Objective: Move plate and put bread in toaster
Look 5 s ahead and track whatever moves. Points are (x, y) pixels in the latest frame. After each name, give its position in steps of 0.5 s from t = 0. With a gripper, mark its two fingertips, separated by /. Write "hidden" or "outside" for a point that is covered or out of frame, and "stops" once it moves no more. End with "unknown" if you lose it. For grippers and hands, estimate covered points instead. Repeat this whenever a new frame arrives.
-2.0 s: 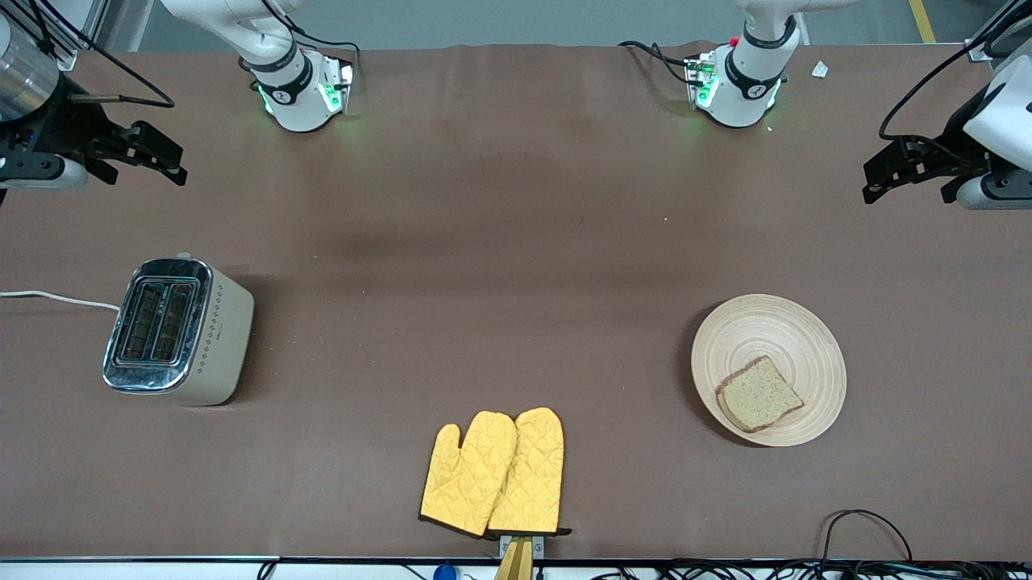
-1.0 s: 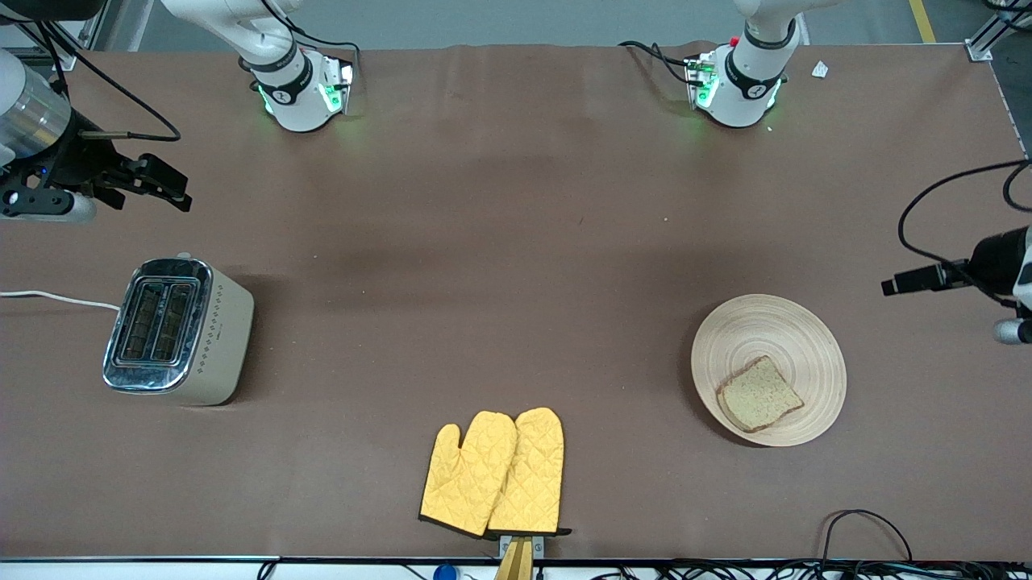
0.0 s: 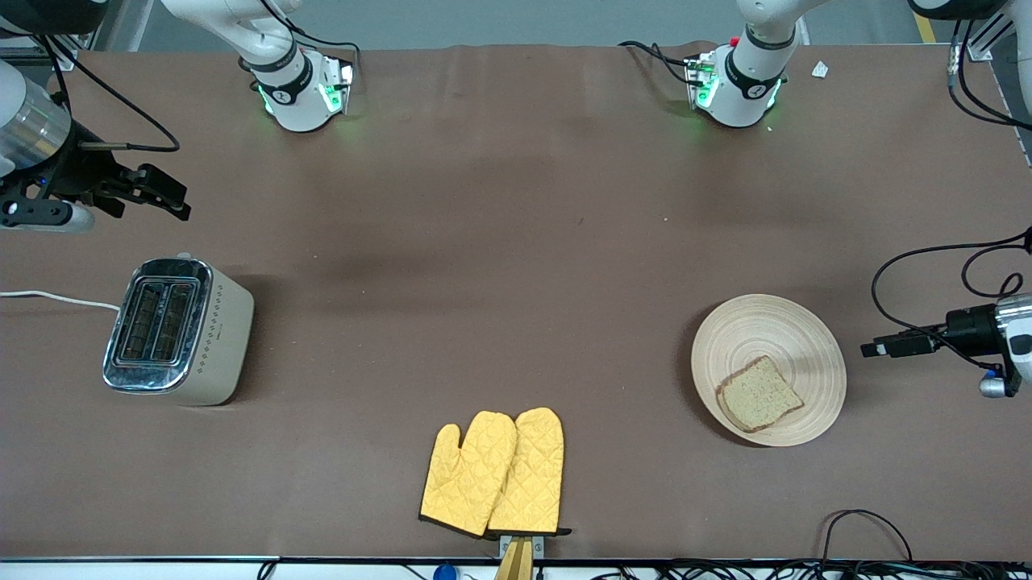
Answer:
round wooden plate: (769, 369) (769, 369) (769, 369) (769, 369) (757, 367) (741, 364) (725, 361) (659, 361) (567, 358) (523, 324) (505, 304)
slice of bread: (759, 395) (759, 395) (759, 395) (759, 395) (746, 393) (728, 390) (711, 387) (641, 385) (546, 381) (499, 345) (481, 323)
robot's left gripper: (864, 352)/(877, 344) (864, 355)/(868, 354) (845, 364)/(845, 364) (827, 372)/(826, 372) (824, 374)/(824, 374) (816, 378)/(816, 379) (787, 377)/(787, 378) (723, 376)/(724, 377) (628, 383)/(629, 384) (568, 342)/(570, 344) (549, 325)/(551, 327)
robot's right gripper: (125, 213)/(186, 215) (128, 216)/(188, 218) (128, 217)/(189, 219) (129, 217)/(189, 219) (130, 217)/(190, 219) (131, 217)/(191, 220) (132, 218)/(191, 220) (196, 248)/(248, 247) (281, 299)/(325, 299) (308, 328)/(350, 330) (317, 327)/(359, 329)

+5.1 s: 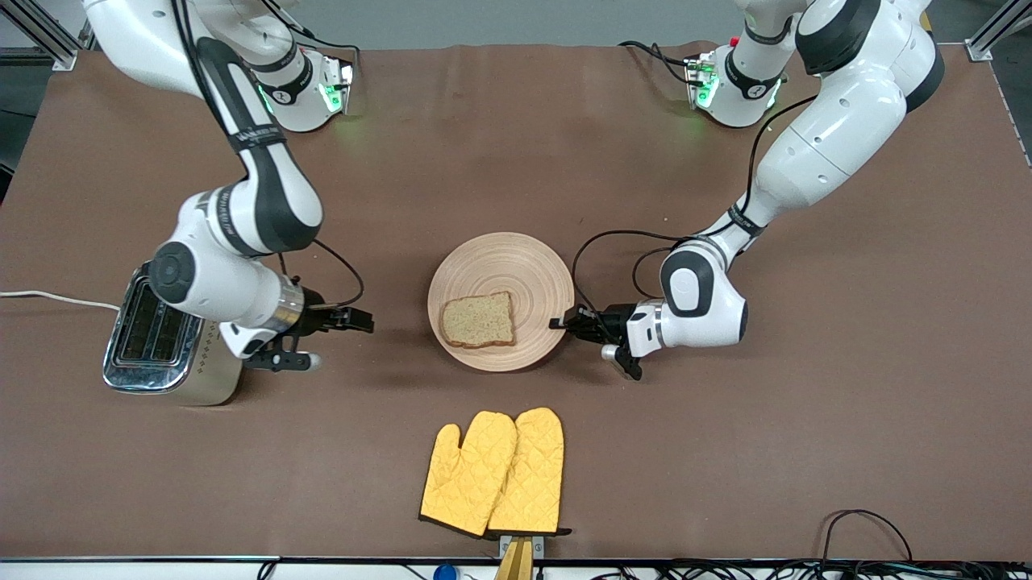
slice of bread: (477, 319) (477, 321) (477, 321) (477, 321) (477, 321) (477, 321) (477, 321) (477, 321) (421, 320) (351, 319) (260, 319)
robot's left gripper: (548, 324)/(551, 326) (564, 346)/(576, 355) (613, 396)/(635, 398) (638, 388)/(671, 385) (717, 341)/(765, 337) (821, 272)/(884, 265) (872, 209)/(944, 205) stops
robot's right gripper: (330, 327)/(372, 327) (402, 325)/(443, 318) (400, 338)/(434, 329) (428, 335)/(457, 326) (436, 333)/(459, 325) (437, 333)/(459, 325) (442, 333)/(456, 328) (447, 331)/(449, 330) (423, 322)/(425, 321) (357, 291)/(359, 291) (220, 307)/(222, 307)

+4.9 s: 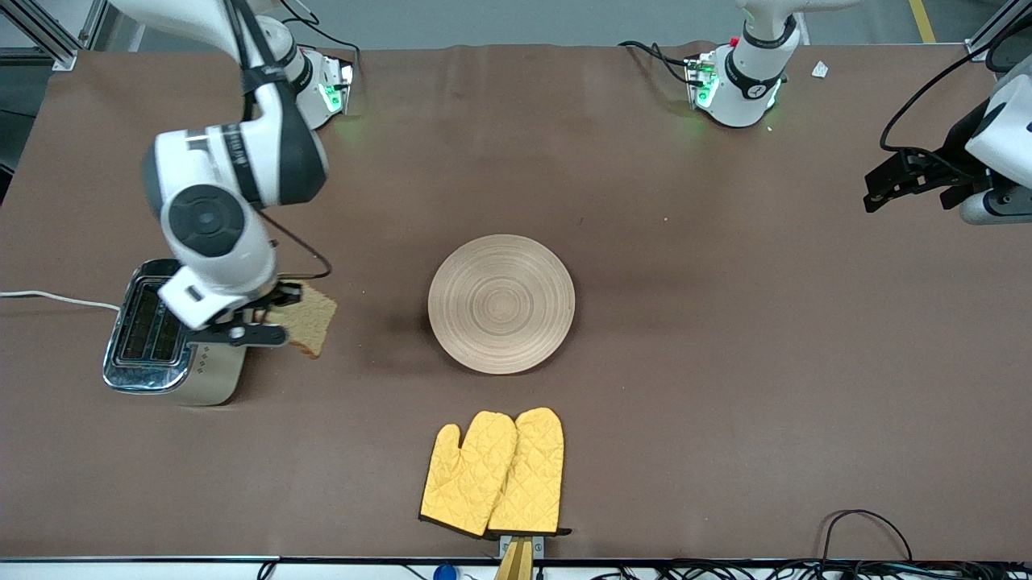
slice of bread: (300, 319) (204, 314) (190, 308) hidden hidden (129, 293) (125, 318) (134, 324) hidden (161, 329) (161, 329)
robot's right gripper: (261, 305)/(263, 305) (157, 292)/(159, 292) (142, 275)/(145, 275) (125, 262)/(128, 261) (117, 266)/(120, 265) (116, 310)/(118, 310) (106, 340)/(109, 340) (124, 342)/(131, 341) (122, 343)/(181, 337) (97, 304)/(169, 300) (44, 241)/(112, 239)

